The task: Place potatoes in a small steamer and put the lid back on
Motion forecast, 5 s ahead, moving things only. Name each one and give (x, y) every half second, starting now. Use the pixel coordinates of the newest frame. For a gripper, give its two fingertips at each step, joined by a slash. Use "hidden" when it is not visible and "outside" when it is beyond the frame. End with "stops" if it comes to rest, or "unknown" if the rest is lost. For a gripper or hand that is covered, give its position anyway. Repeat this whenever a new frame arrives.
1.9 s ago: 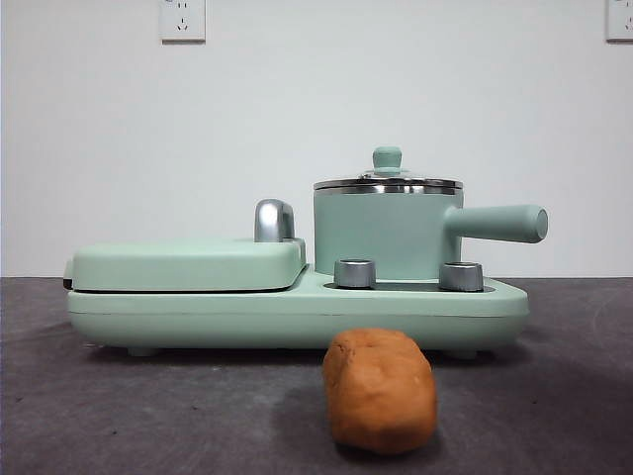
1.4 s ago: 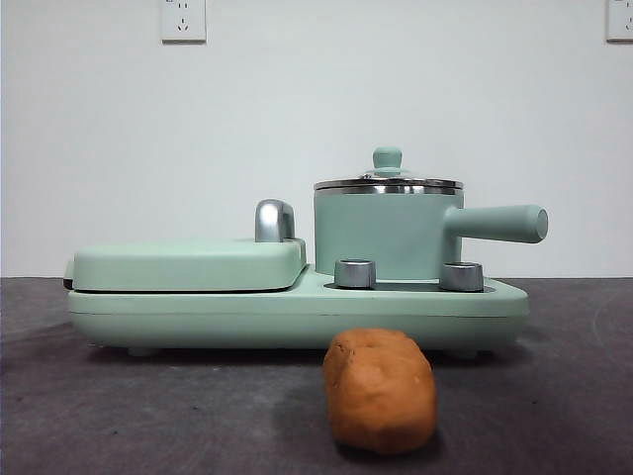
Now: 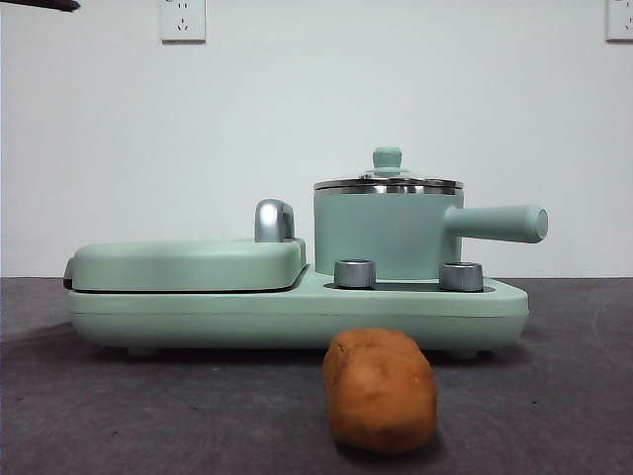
glass lid with green knob: (388, 175) (388, 175) (388, 175) (388, 175) (388, 175) (388, 175) (360, 137) (321, 88) (255, 57) (214, 67) (196, 70)
left gripper: (79, 7)/(124, 0) (175, 34)/(231, 0) (270, 64)/(332, 14) (337, 122)/(396, 97) (363, 168)/(410, 157) (376, 168)/(404, 164) (348, 125)/(374, 120) (306, 72)/(334, 65) (243, 37)/(271, 32) (204, 45)/(232, 43) (185, 48)/(214, 47)
right gripper: outside outside outside outside outside outside outside outside (427, 72)/(533, 143) (342, 247)/(465, 280) (324, 367)/(442, 365)

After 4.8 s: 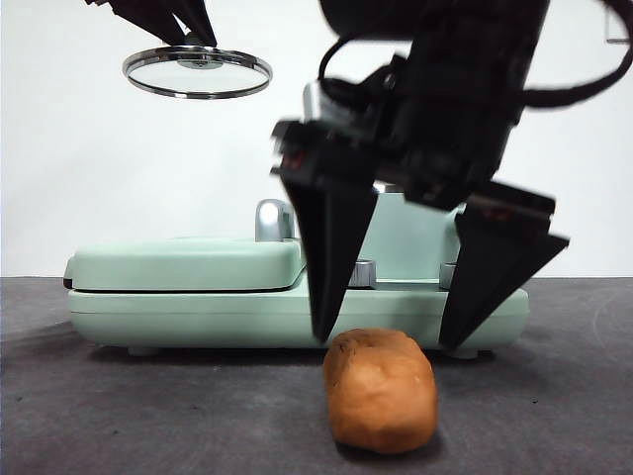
glass lid with green knob: (198, 70) (193, 70) (190, 71) (188, 71) (188, 71) (188, 71) (188, 71) (199, 70) (229, 69) (286, 84) (343, 100)
orange-brown potato: (380, 391) (389, 391) (383, 327) (377, 176) (382, 163) hidden hidden hidden hidden hidden hidden
left gripper: (187, 47)/(216, 47) (181, 48)/(211, 48) (179, 48)/(209, 48) (178, 48)/(207, 48) (177, 48)/(207, 48) (177, 48)/(207, 48) (177, 48)/(207, 48) (187, 46)/(218, 46) (217, 44)/(248, 44) (274, 58)/(304, 56) (331, 80)/(359, 74)
right gripper: (321, 341)/(446, 349) (329, 408)/(435, 388) (334, 346)/(422, 319) (341, 189)/(410, 175) (355, 169)/(406, 164) (363, 210)/(404, 203) (353, 192)/(411, 195) (355, 98)/(418, 113) (388, 0)/(450, 17) outside outside

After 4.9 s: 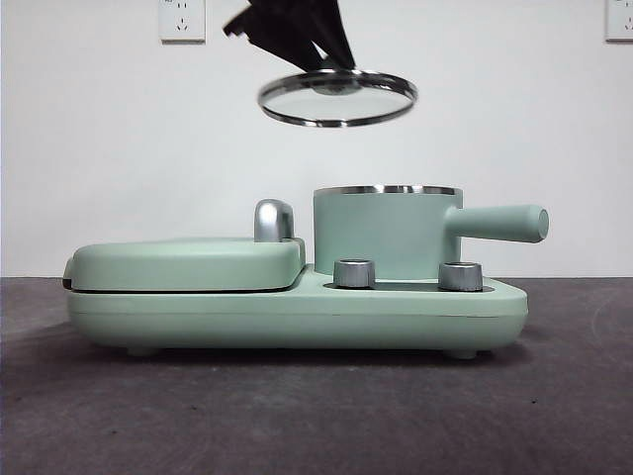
glass lid with green knob: (337, 96) (379, 132) (390, 160) (383, 171) (386, 170) (389, 171) stops
left gripper: (325, 74)/(354, 69) (366, 116)/(393, 110) (379, 148)/(405, 143) (372, 163)/(398, 160) (375, 162)/(401, 158) (378, 164)/(404, 160) (371, 156)/(403, 150) (345, 113)/(398, 93) (268, 53)/(329, 28) (189, 9)/(245, 0) outside

